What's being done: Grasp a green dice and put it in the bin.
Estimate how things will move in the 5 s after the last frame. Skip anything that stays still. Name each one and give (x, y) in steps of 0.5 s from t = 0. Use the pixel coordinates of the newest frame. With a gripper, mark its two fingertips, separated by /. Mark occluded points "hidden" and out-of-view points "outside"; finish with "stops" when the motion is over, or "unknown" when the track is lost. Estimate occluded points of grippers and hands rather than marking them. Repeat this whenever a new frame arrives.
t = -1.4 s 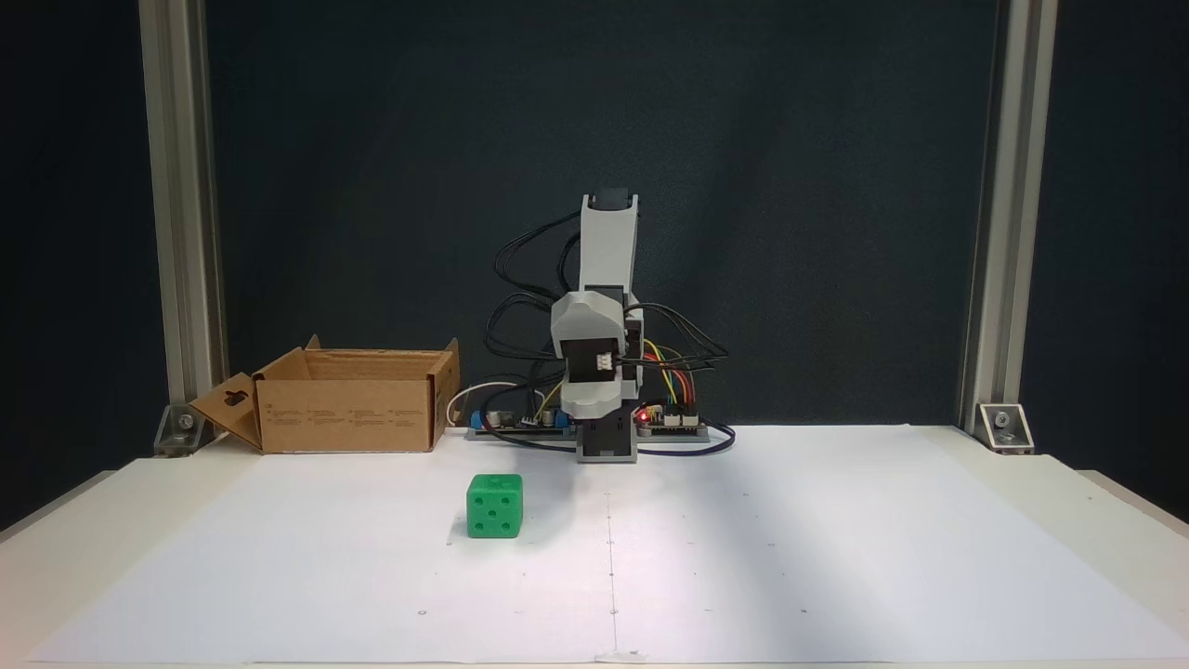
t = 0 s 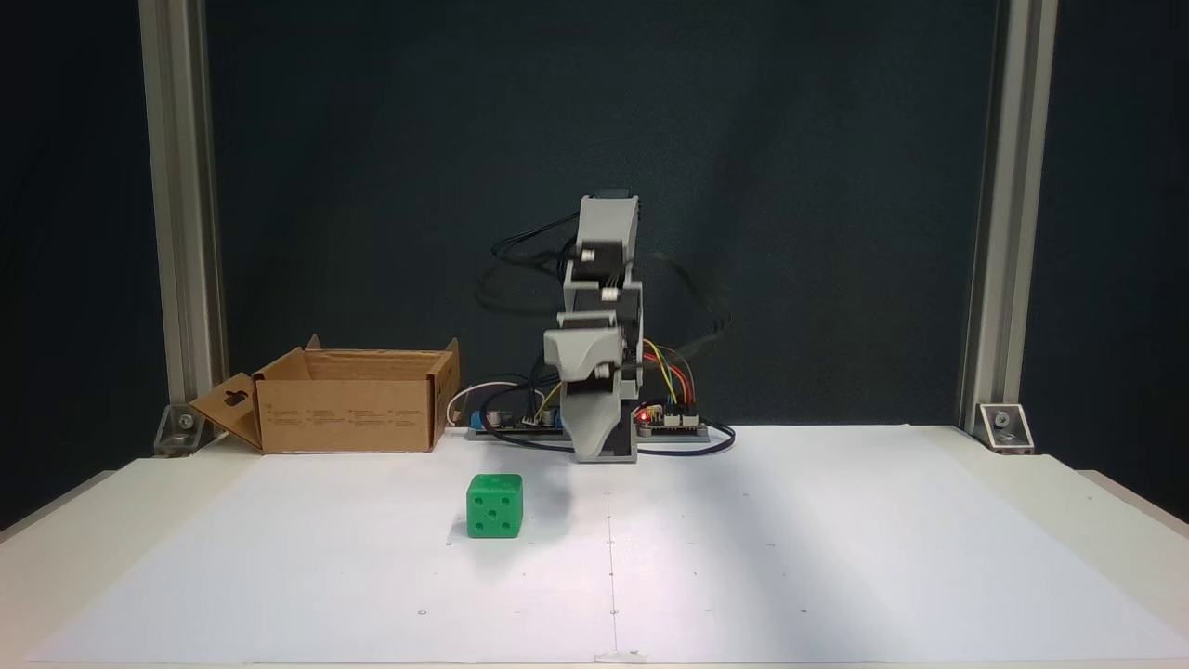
gripper: (591, 340)/(594, 408) (562, 329)/(574, 376) (549, 379)/(582, 379) (469, 351)/(529, 358) (463, 352)/(525, 358) (481, 365)/(538, 368) (465, 395)/(526, 390) (455, 414)/(520, 406) (466, 472)/(529, 455) (438, 471)/(507, 464) (439, 472)/(507, 465)

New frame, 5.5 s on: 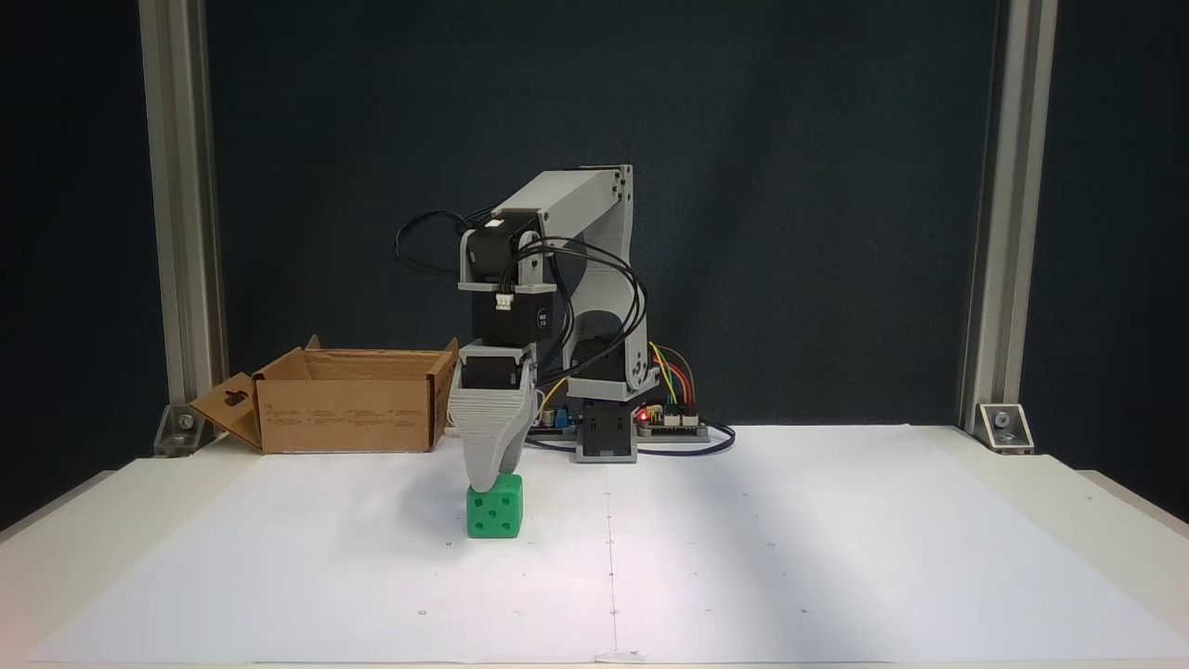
green dice: (494, 505) (494, 505) (494, 505) (493, 487) (489, 439) (488, 372) (480, 334) (415, 314) hidden hidden hidden
gripper: (436, 485)/(505, 481) (430, 505)/(500, 501) (432, 521)/(500, 513) (446, 541)/(504, 531) (468, 538)/(501, 532) (451, 377)/(485, 387) (425, 332)/(459, 345) (355, 321)/(383, 333) (309, 364)/(325, 378) (301, 360)/(328, 384) (273, 222)/(313, 270)

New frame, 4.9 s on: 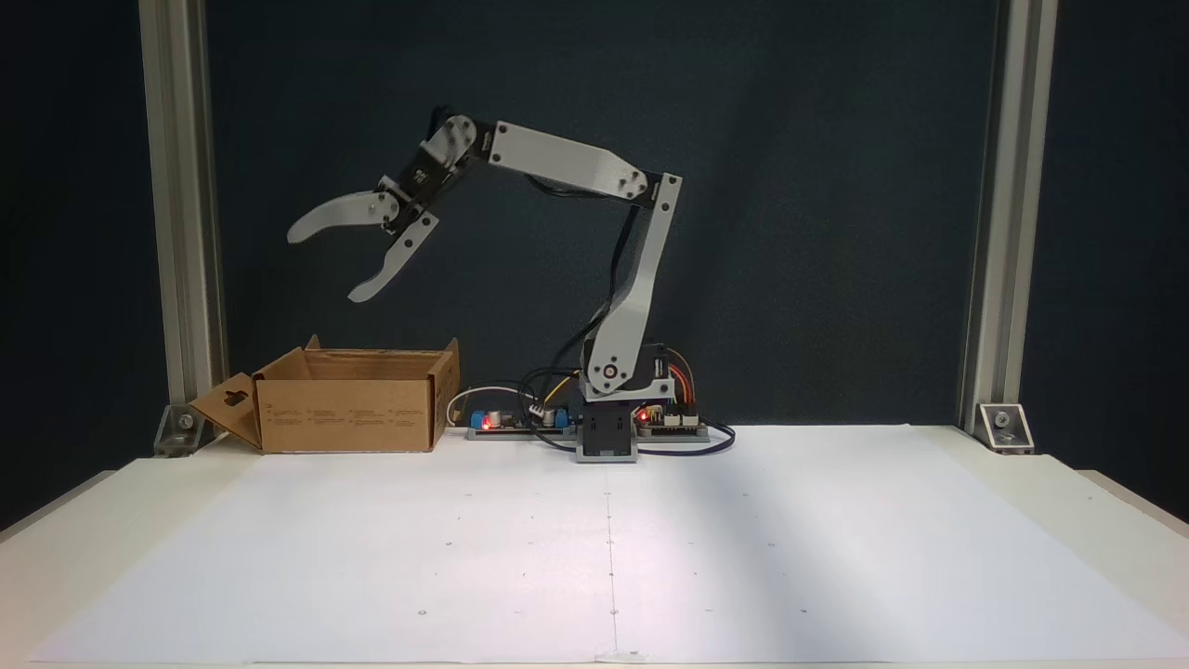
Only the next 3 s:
gripper: (285, 235)/(318, 277) (395, 193)/(436, 264) (546, 300)/(564, 361) (555, 327)/(570, 393) (564, 306)/(575, 383) (569, 263)/(576, 343) (573, 235)/(577, 312)

